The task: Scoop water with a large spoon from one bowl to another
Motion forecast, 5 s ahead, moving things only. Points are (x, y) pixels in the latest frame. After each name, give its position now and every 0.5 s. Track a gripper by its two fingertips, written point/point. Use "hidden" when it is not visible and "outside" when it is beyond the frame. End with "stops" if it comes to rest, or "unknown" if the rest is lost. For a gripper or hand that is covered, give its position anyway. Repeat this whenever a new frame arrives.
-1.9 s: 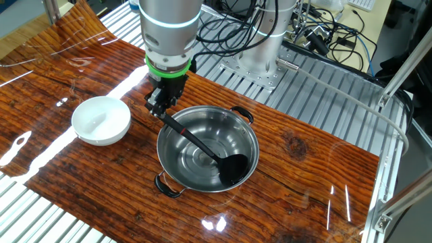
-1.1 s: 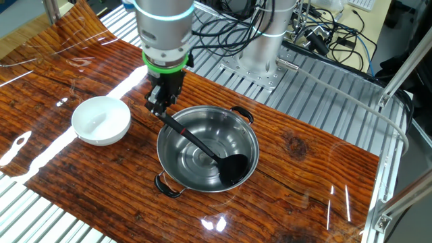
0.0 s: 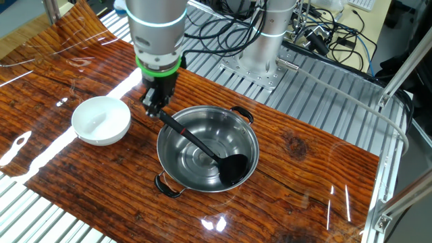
gripper: (156, 113)/(164, 103) (155, 116)/(163, 106) (158, 117)/(165, 107) (160, 117)/(168, 107) (161, 119)/(169, 109) (159, 121)/(167, 111) (160, 120)/(167, 110) (159, 121)/(167, 112) stops

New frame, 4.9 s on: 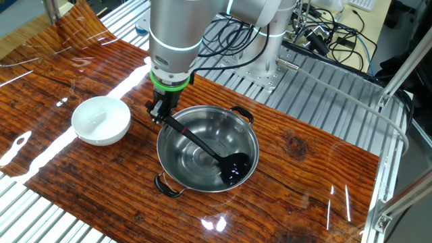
black ladle: (203, 144) (202, 143) (201, 141) (199, 138) (197, 136) (196, 135) (193, 135) (191, 134) (189, 133) stops
gripper: (161, 119)/(166, 114) (162, 117)/(166, 111) (160, 116)/(165, 111) (159, 113)/(163, 107) (157, 111)/(161, 106) (155, 111)/(159, 105) (154, 109)/(158, 103) (152, 108)/(156, 102) (149, 108)/(152, 102) stops

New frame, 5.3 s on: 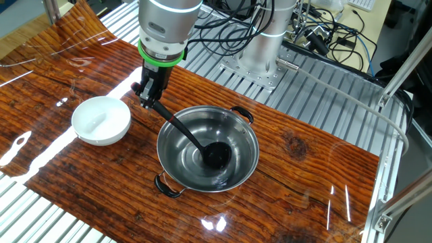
black ladle: (186, 131) (186, 130) (187, 130) (185, 128) (181, 125) (180, 124) (179, 123) (178, 121) (177, 120) stops
gripper: (148, 105)/(152, 99) (149, 105)/(153, 98) (149, 104)/(153, 98) (147, 102)/(151, 95) (146, 100)/(149, 93) (145, 99)/(148, 92) (145, 98)/(148, 91) (144, 96)/(148, 89) (144, 94)/(148, 87) stops

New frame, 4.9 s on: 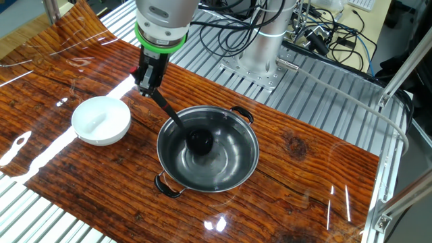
black ladle: (175, 117) (175, 117) (175, 117) (175, 119) (175, 119) (175, 119) (178, 120) (182, 122) (183, 123) (185, 125) (186, 126)
gripper: (146, 91)/(149, 84) (145, 91)/(148, 83) (146, 91)/(150, 84) (147, 93)/(150, 86) (146, 94)/(149, 87) (147, 95)/(150, 88) (149, 96)/(151, 89) (151, 97)/(154, 90) (152, 99)/(154, 92) (153, 100)/(155, 93) (152, 105)/(155, 98)

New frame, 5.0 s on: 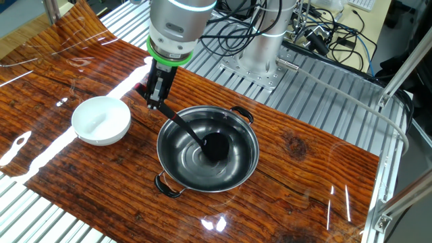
black ladle: (186, 126) (187, 129) (189, 131) (190, 132) (190, 132) (190, 132) (191, 139) stops
gripper: (152, 105)/(155, 98) (153, 108)/(155, 101) (153, 110)/(155, 103) (153, 113)/(155, 106) (154, 113)/(156, 106) (154, 114)/(156, 106) (154, 114)/(156, 106) (154, 117)/(158, 105) (157, 121)/(161, 109) (158, 124)/(163, 113) (162, 126)/(166, 115)

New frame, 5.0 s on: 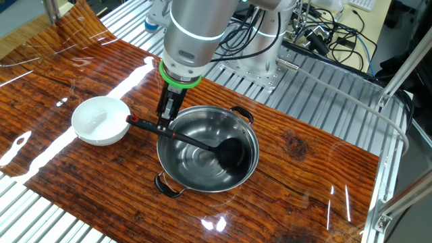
gripper: (162, 127)/(166, 116) (162, 130)/(166, 118) (158, 131)/(161, 119) (155, 131)/(159, 120) (154, 133)/(157, 122) (151, 134)/(154, 123) (150, 136)/(154, 125) stops

